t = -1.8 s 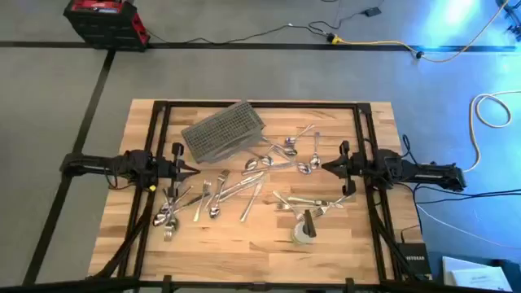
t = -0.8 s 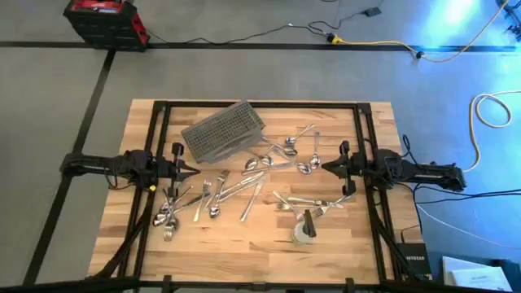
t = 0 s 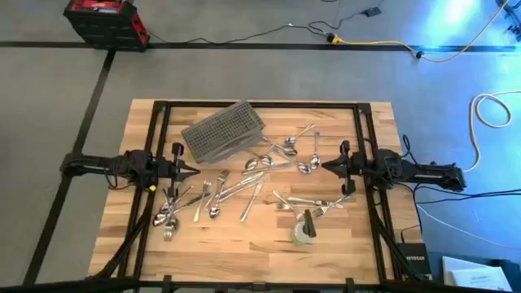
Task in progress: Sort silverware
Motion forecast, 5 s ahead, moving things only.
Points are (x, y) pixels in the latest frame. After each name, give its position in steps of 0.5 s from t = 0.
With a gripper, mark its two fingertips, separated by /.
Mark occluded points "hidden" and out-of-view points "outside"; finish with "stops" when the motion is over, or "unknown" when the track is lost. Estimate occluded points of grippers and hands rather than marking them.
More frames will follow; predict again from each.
left gripper: (200, 171)/(200, 173) (200, 171)/(200, 173) (200, 171)/(200, 173) (200, 171)/(200, 173) (200, 170)/(200, 172) (199, 168)/(199, 170) (204, 160)/(204, 169) (239, 169)/(236, 185) (279, 195)/(272, 211) (306, 218)/(296, 233) (318, 220)/(310, 235)

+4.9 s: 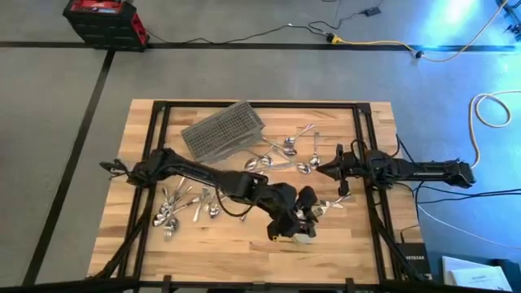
left gripper: (318, 221)/(310, 235) (319, 217)/(312, 233) (318, 219)/(311, 235) (312, 237)/(304, 251) (309, 233)/(304, 251) (305, 223)/(301, 240) (301, 212)/(299, 229) (298, 207)/(297, 223) (301, 211)/(300, 227) (306, 213)/(304, 232) (309, 214)/(306, 235)

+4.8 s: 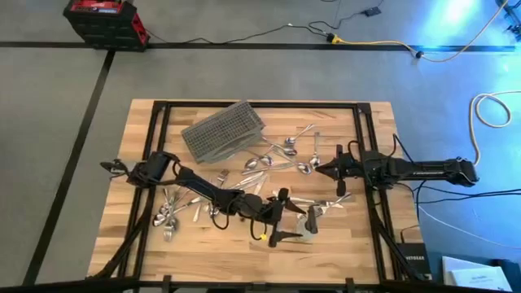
spray bottle with black trigger: (306, 227) (306, 227) (306, 227) (306, 227) (306, 226) (306, 226) (306, 225) (305, 225) (304, 217) (299, 203) (296, 185)
left gripper: (307, 213)/(304, 235) (312, 214)/(309, 236) (316, 215)/(314, 237) (318, 217)/(316, 235) (318, 219)/(316, 234) (318, 220)/(316, 233) (318, 219)/(316, 233) (318, 219)/(317, 233) (317, 211)/(316, 225) (311, 197)/(311, 212) (307, 179)/(308, 194)
right gripper: (315, 168)/(315, 170) (315, 168)/(315, 170) (315, 168)/(315, 170) (315, 168)/(315, 170) (315, 168)/(315, 170) (315, 168)/(315, 170) (315, 168)/(315, 170) (315, 168)/(315, 170) (316, 171)/(316, 173) (317, 172)/(319, 179) (317, 163)/(322, 182)

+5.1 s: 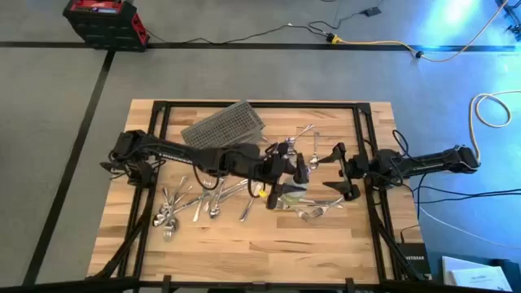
spray bottle with black trigger: (295, 181) (295, 173) (296, 166) (296, 166) (296, 167) (296, 167) (298, 169) (305, 168) (320, 155) (326, 145) (328, 133)
left gripper: (306, 174)/(307, 190) (306, 166)/(307, 181) (307, 157)/(308, 173) (307, 157)/(308, 173) (308, 158)/(309, 173) (308, 158)/(308, 174) (307, 159)/(307, 178) (304, 160)/(302, 179) (290, 180)/(285, 199) (283, 191)/(278, 208) (278, 188)/(274, 204)
right gripper: (317, 161)/(322, 183) (303, 164)/(306, 185) (289, 166)/(290, 188) (285, 171)/(284, 191) (284, 173)/(283, 188) (284, 174)/(283, 188) (285, 175)/(285, 190) (292, 175)/(293, 189) (306, 159)/(304, 174) (311, 146)/(307, 159) (318, 134)/(309, 144)

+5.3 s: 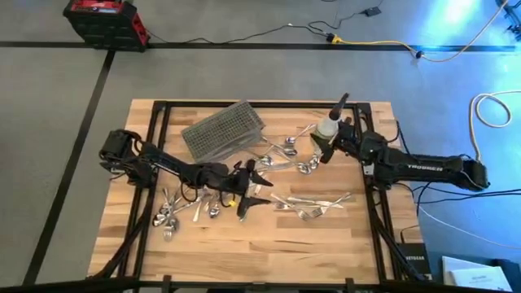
spray bottle with black trigger: (328, 126) (341, 112) (352, 108) (351, 104) (350, 101) (349, 97) (348, 99) (346, 102) (344, 103) stops
right gripper: (322, 127)/(310, 134) (335, 113)/(322, 117) (348, 110)/(335, 111) (349, 107)/(335, 107) (350, 104)/(336, 103) (351, 101)/(336, 98) (349, 104)/(335, 101) (348, 107)/(333, 103) (346, 108)/(331, 105) stops

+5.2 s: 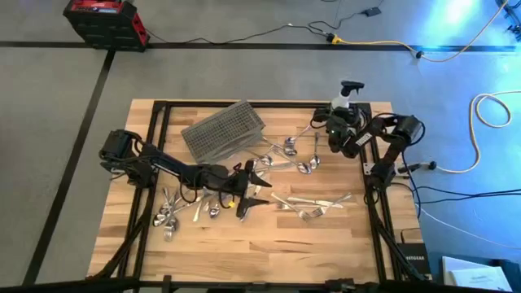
right gripper: (348, 109)/(327, 105) (347, 109)/(326, 105) (346, 110)/(325, 106) (345, 110)/(324, 106) (344, 111)/(324, 107) (343, 112)/(324, 109) (344, 115)/(325, 112) (346, 119)/(327, 116) (346, 126)/(327, 124) (344, 130)/(324, 127) (345, 122)/(329, 121)

